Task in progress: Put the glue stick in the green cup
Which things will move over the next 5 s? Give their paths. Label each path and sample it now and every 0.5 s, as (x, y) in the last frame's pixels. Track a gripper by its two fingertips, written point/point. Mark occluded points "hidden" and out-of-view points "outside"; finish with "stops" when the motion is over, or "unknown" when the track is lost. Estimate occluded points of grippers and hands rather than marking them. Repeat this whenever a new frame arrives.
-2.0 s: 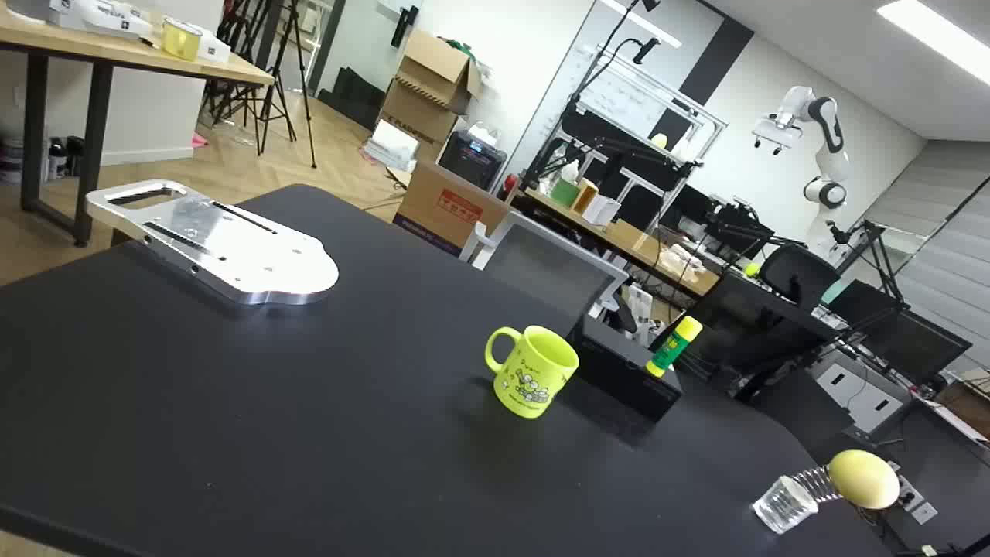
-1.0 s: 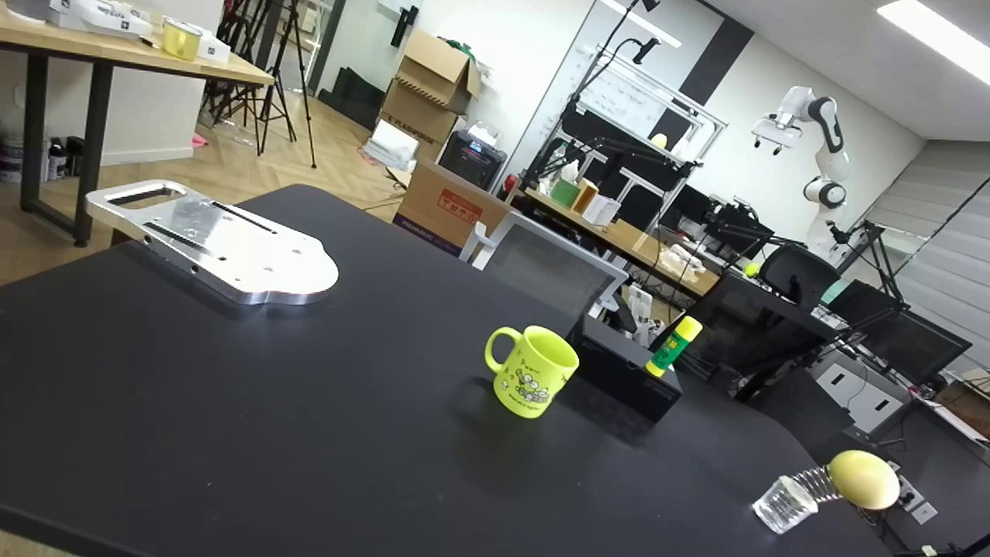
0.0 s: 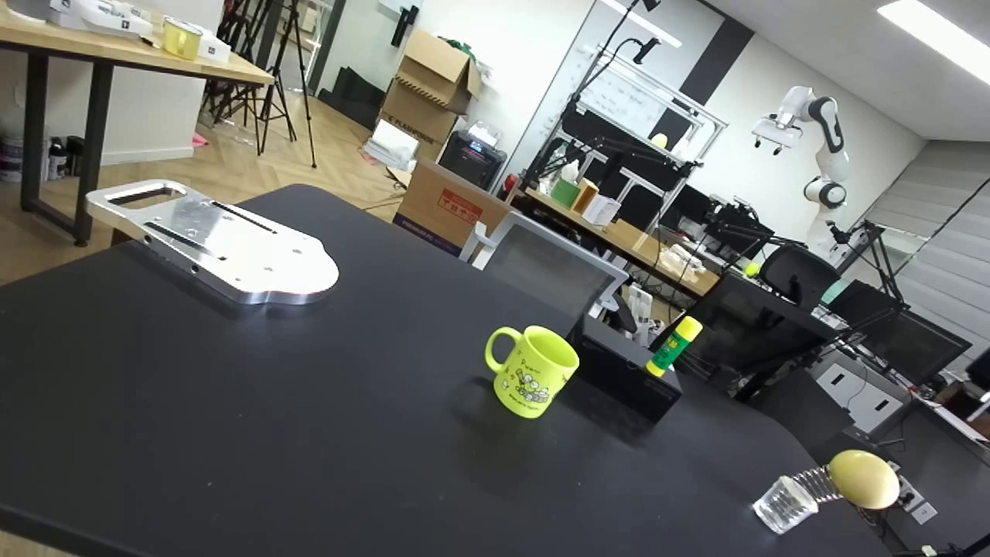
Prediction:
gripper: outside/(960, 413) (910, 374)/(877, 370) (910, 373)/(877, 369) (908, 373)/(876, 370) (856, 338)/(824, 335) (787, 298)/(757, 294) (727, 282)/(698, 279) (696, 302)/(668, 299) (676, 325)/(652, 323) (671, 335)/(658, 333) (684, 346)/(660, 341)

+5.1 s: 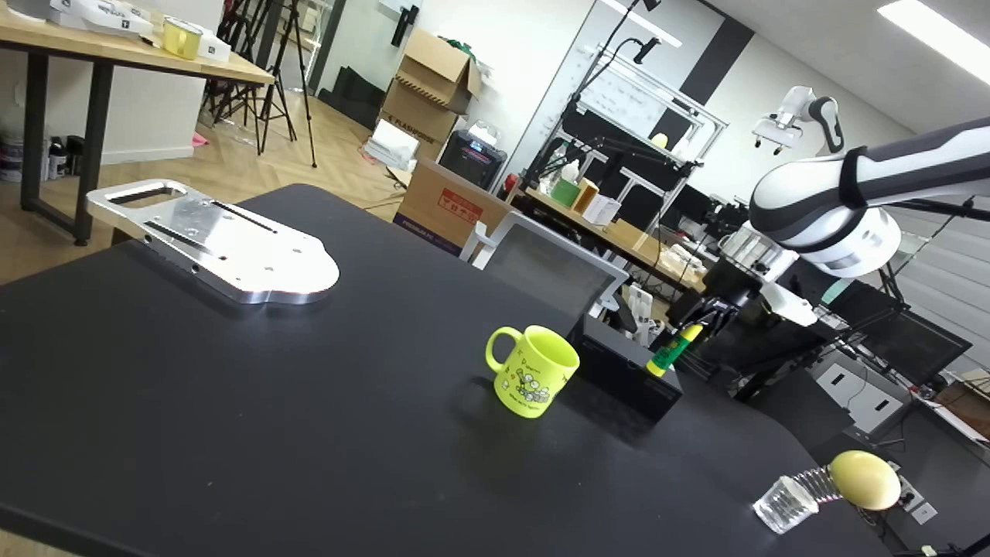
green and yellow glue stick: (674, 347) (681, 334) (687, 321) (690, 310) (640, 310) (613, 307) (603, 314) (593, 322) (582, 333) (570, 348) (558, 362)
gripper: (687, 349)/(662, 344) (678, 346)/(665, 343) (680, 323)/(671, 321) (686, 304)/(680, 306) (632, 297)/(627, 305) (608, 295)/(605, 304) (589, 306)/(587, 317) (578, 315)/(576, 327) (582, 315)/(580, 326) (579, 322)/(577, 334) (562, 345)/(560, 358)

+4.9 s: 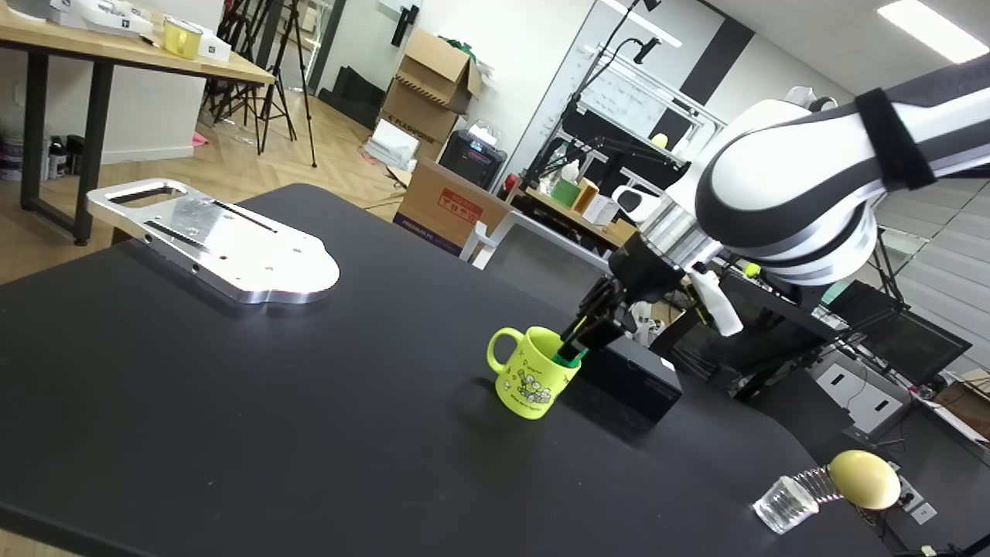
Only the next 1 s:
green and yellow glue stick: (562, 359) (550, 371) (548, 375)
gripper: (566, 342)/(564, 354) (562, 334)/(559, 356) (574, 308)/(570, 339)

